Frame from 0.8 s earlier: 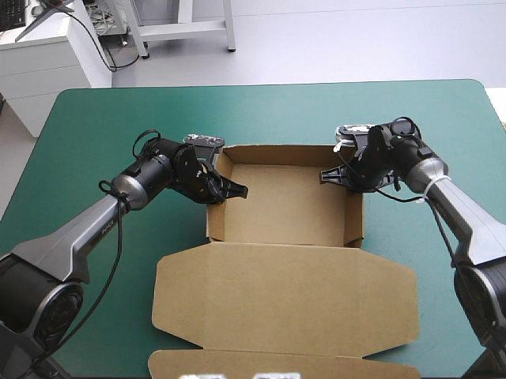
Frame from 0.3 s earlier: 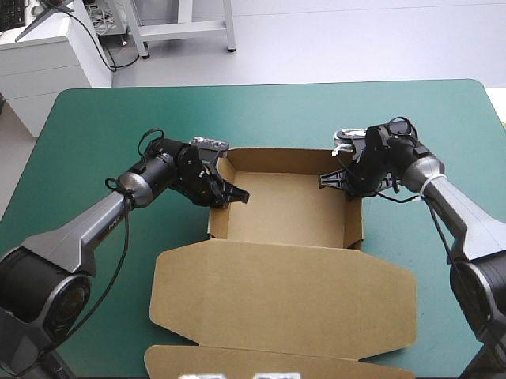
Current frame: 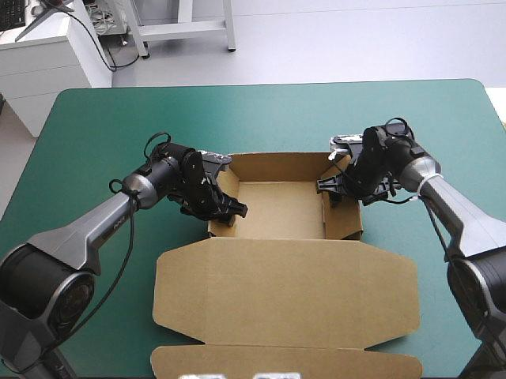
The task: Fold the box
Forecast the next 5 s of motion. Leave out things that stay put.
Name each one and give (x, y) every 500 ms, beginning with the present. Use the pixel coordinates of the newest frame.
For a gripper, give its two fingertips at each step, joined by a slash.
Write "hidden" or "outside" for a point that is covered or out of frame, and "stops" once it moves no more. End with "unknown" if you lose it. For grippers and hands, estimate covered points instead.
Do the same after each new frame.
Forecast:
open brown cardboard box: (286, 272) (286, 272) (286, 272) (291, 270) (325, 255) (359, 240) (404, 232) (426, 234) (431, 235) stops
left gripper: (232, 224)/(224, 222) (203, 180)/(189, 168) (180, 226)/(169, 215) (160, 269)/(152, 259) (160, 274)/(150, 263) (160, 279)/(148, 266) (155, 279)/(140, 266) (152, 278)/(135, 264) (152, 278)/(135, 264) (153, 275)/(136, 262) (154, 271)/(137, 259)
right gripper: (334, 204)/(342, 202) (347, 172)/(355, 170) (342, 179)/(351, 177) (341, 184)/(351, 182) (379, 166)/(389, 164) (418, 148)/(427, 146) (478, 148)/(482, 148) (504, 165)/(504, 167) (502, 164)/(504, 166) (474, 162)/(485, 162) (436, 162)/(454, 159)

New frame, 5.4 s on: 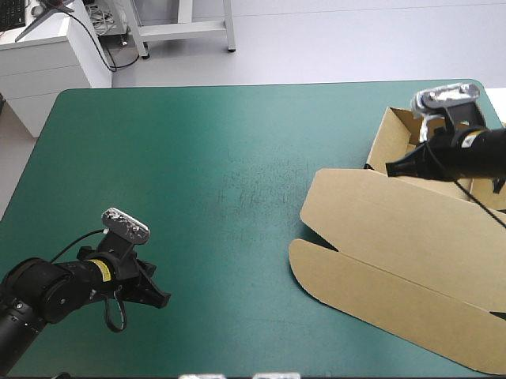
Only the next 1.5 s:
left gripper: (155, 268)/(138, 257) (155, 284)/(137, 273) (155, 299)/(136, 289) (155, 311)/(136, 301)
right gripper: (408, 162)/(431, 156) (407, 213)/(433, 207) (407, 264)/(435, 258) (406, 304)/(436, 298)

